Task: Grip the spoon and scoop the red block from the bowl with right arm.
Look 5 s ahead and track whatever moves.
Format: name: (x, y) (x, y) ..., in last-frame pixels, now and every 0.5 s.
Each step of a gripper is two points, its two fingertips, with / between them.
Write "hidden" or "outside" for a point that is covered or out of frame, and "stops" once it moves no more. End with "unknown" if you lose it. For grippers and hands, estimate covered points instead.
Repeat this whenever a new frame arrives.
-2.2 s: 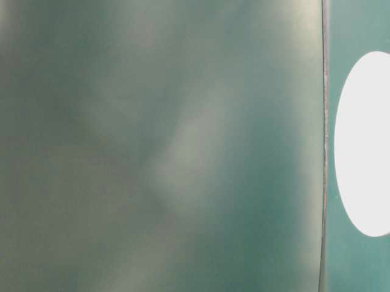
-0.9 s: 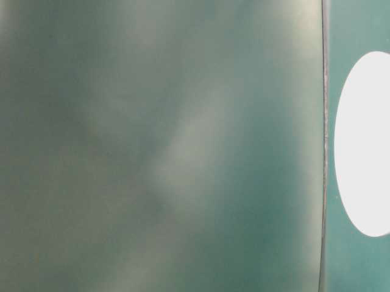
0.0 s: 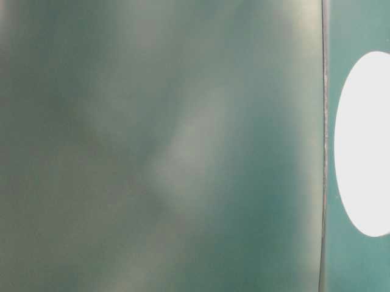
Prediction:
red plastic spoon: hidden (345, 17) (258, 47) (240, 80) (275, 110) (298, 102) (325, 79) (352, 80) (357, 92) (344, 126) (331, 156)
black robot gripper: outside outside (232, 15)/(225, 18) (229, 51)/(222, 55) (256, 86)/(251, 90) (276, 84)/(273, 89) (303, 65)/(301, 70) (337, 69)/(334, 75) (342, 82)/(340, 87) (327, 118)/(326, 119) (312, 148)/(312, 146)

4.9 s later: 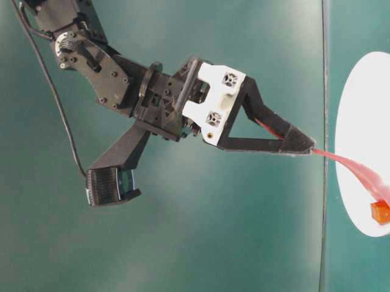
red plastic spoon: (332, 157) (324, 149) (323, 126) (330, 101) (337, 77) (344, 55) (350, 92) (346, 134) (329, 152) (316, 158) (316, 160)
translucent red-orange block: (382, 212) (370, 206) hidden hidden hidden hidden hidden hidden (380, 205) (365, 214) (363, 215)
black robot gripper: (313, 150)/(313, 147) (302, 140)/(303, 138) (304, 115)/(303, 118) (312, 92)/(311, 96) (320, 69)/(318, 74) (327, 48)/(326, 53) (334, 85)/(332, 89) (329, 128)/(329, 129) (311, 146)/(312, 144) (296, 152)/(298, 149) (297, 154)/(298, 150)

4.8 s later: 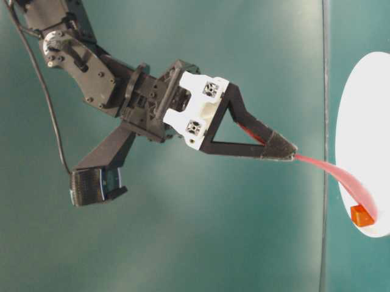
red plastic spoon: (314, 162) (319, 158) (324, 153) (328, 148) (331, 141) (333, 135) (333, 130) (330, 130) (337, 108) (337, 91) (306, 96)
translucent red-orange block: (362, 215) (364, 216) (366, 216) (367, 216) (368, 209) (368, 201) (365, 197) (355, 198) (354, 172) (348, 151) (318, 155)
black robot gripper: (294, 156)/(296, 153) (300, 150)/(301, 147) (305, 144)/(306, 141) (310, 137)/(311, 135) (313, 130)/(313, 129) (316, 123)/(315, 123) (318, 117)/(316, 119) (317, 115)/(314, 117) (326, 89)/(321, 92) (326, 70)/(320, 73) (295, 74)/(289, 78)

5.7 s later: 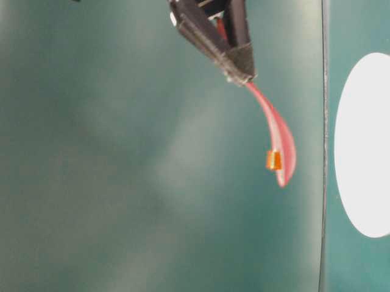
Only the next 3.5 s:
red plastic spoon: (264, 102) (249, 110) (233, 118) (219, 112) stops
translucent red-orange block: (277, 161) (260, 166) (243, 171) (230, 165) (229, 162) stops
black robot gripper: (250, 80)/(244, 84) (234, 86)/(227, 89) (217, 91)/(211, 94) (203, 83)/(197, 87) stops

